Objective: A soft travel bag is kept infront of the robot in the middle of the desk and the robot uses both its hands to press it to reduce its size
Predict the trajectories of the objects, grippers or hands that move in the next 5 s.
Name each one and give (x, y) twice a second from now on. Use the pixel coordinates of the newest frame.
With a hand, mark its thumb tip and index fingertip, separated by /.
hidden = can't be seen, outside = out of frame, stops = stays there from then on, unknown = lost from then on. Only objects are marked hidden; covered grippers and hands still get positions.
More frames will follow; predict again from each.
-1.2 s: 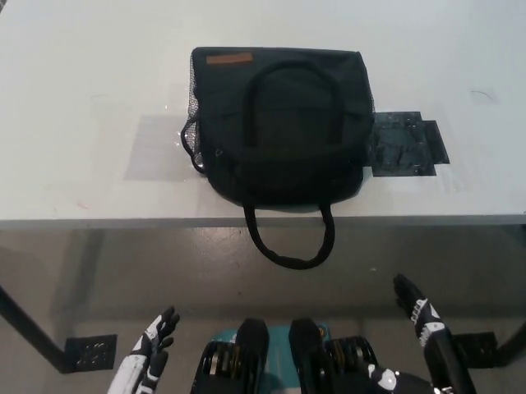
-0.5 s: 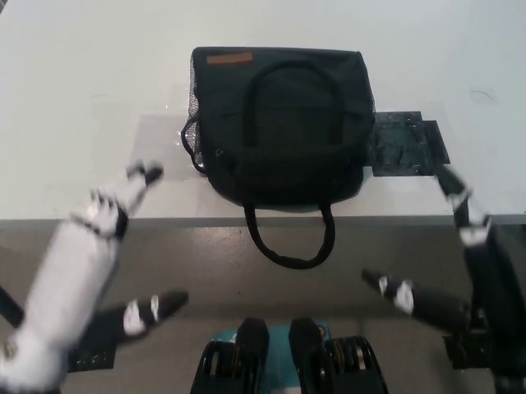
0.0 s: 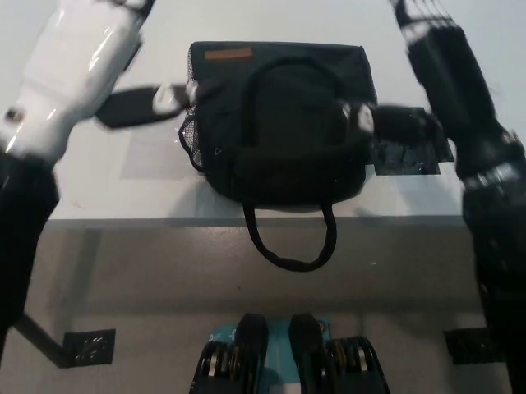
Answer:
black soft travel bag: (281, 130) (281, 130) (279, 127) (278, 132) (276, 144) (273, 151) (278, 152) (279, 149) (275, 140) stops
left robot hand: (227, 85)/(170, 0) (282, 43)/(249, 0) (293, 91)/(253, 37) (286, 123)/(245, 77) (281, 165)/(243, 119) (277, 175)/(240, 131) (283, 176)/(246, 131) (283, 162)/(246, 113) (278, 89)/(236, 32) (247, 136)/(205, 61) (203, 281)/(171, 202)
right robot hand: (321, 108)/(374, 0) (290, 57)/(316, 0) (299, 103)/(308, 7) (296, 129)/(310, 50) (286, 157)/(317, 101) (282, 167)/(313, 115) (287, 167)/(318, 114) (288, 154)/(321, 88) (291, 101)/(327, 15) (321, 124)/(366, 25) (352, 243)/(404, 134)

